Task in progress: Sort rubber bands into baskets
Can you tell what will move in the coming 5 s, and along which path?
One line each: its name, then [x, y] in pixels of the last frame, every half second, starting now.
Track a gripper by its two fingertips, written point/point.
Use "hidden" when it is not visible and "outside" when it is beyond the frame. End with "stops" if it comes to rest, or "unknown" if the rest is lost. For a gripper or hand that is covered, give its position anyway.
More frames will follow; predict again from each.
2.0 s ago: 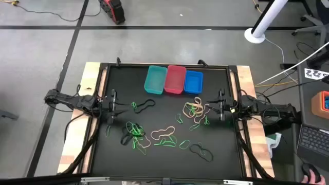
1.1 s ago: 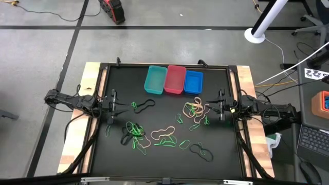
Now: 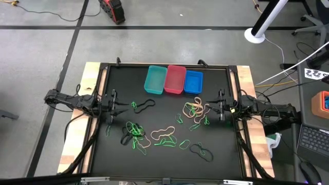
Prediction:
black rubber band: [145, 106] [145, 106] [145, 106] [145, 106] [145, 106] [145, 106] [148, 105] [152, 98] [152, 81] [154, 81] [155, 81]
left gripper: [129, 104]/[129, 110] [128, 95]/[127, 100] [141, 98]/[140, 103] [150, 101]/[149, 107] [147, 103]/[147, 109] [147, 104]/[146, 108] [150, 102]/[150, 104] [155, 90]/[156, 91] [154, 73]/[154, 75] [155, 75]/[156, 79] [152, 78]/[154, 82]

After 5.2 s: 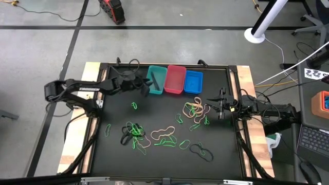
small green rubber band: [134, 105] hidden hidden hidden hidden [161, 80] hidden hidden hidden [172, 87] [172, 87]
left gripper: [150, 79]/[153, 83] [136, 95]/[138, 100] [134, 102]/[135, 106] [143, 95]/[143, 98] [154, 85]/[154, 87] [163, 77]/[164, 79] [168, 77]/[169, 80] [172, 77]/[175, 81] [181, 98]/[180, 104] [182, 115]/[180, 122] [181, 116]/[179, 122]

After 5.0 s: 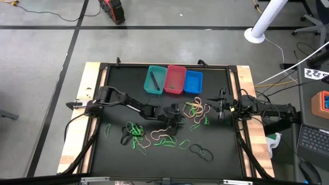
small green rubber band: [179, 119] hidden [180, 118] hidden hidden hidden hidden [179, 87] stops
left gripper: [181, 116]/[179, 122] [180, 117]/[179, 120] [179, 116]/[179, 118] [178, 103]/[179, 106] [177, 88]/[178, 91] [173, 79]/[175, 83] [161, 97]/[159, 101] [148, 116]/[144, 119] [142, 125]/[137, 127] [139, 127]/[136, 129] [137, 129]/[136, 130]

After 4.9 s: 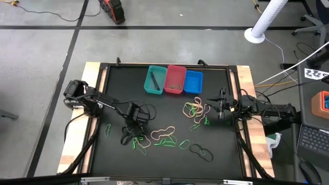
long green rubber band: hidden hidden [140, 129] [151, 114] [163, 96] [174, 81] stops
left gripper: [137, 129]/[135, 131] [140, 129]/[139, 130] [144, 128]/[142, 129] [153, 111]/[152, 112] [164, 91]/[164, 93] [173, 75]/[173, 77] [171, 74]/[173, 77] [167, 78]/[169, 83] [153, 99]/[152, 103] [137, 123]/[132, 125] [132, 127]/[128, 128]

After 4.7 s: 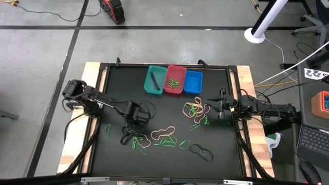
thin green rubber band: [130, 127] hidden hidden hidden hidden hidden hidden [179, 83] stops
left gripper: [133, 127]/[128, 128] [131, 127]/[129, 128] [142, 117]/[140, 118] [153, 106]/[152, 107] [173, 82]/[173, 84] [176, 78]/[176, 79] [178, 75]/[178, 80] [180, 77]/[179, 82] [182, 80]/[179, 86] [184, 85]/[180, 90] [184, 86]/[180, 92]
right gripper: [206, 100]/[206, 105] [206, 100]/[206, 105] [206, 100]/[206, 105] [206, 100]/[206, 105] [206, 100]/[206, 105] [206, 99]/[206, 105] [207, 97]/[207, 104] [204, 103]/[205, 113] [200, 103]/[202, 113] [196, 103]/[198, 112] [196, 104]/[198, 111]

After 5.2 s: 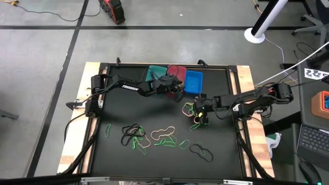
left gripper: [184, 86]/[180, 92] [184, 86]/[180, 92] [184, 86]/[180, 92] [184, 86]/[180, 92] [184, 86]/[180, 92] [184, 86]/[180, 92] [183, 87]/[180, 92] [179, 89]/[176, 95] [176, 92]/[173, 98] [173, 94]/[170, 100] [173, 96]/[171, 101]
right gripper: [196, 104]/[197, 111] [196, 104]/[197, 110] [196, 105]/[197, 110] [196, 105]/[197, 109] [195, 105]/[196, 108] [195, 105]/[195, 107] [192, 104]/[193, 105] [192, 91]/[193, 93] [192, 78]/[192, 80] [192, 68]/[193, 70] [193, 68]/[194, 73]

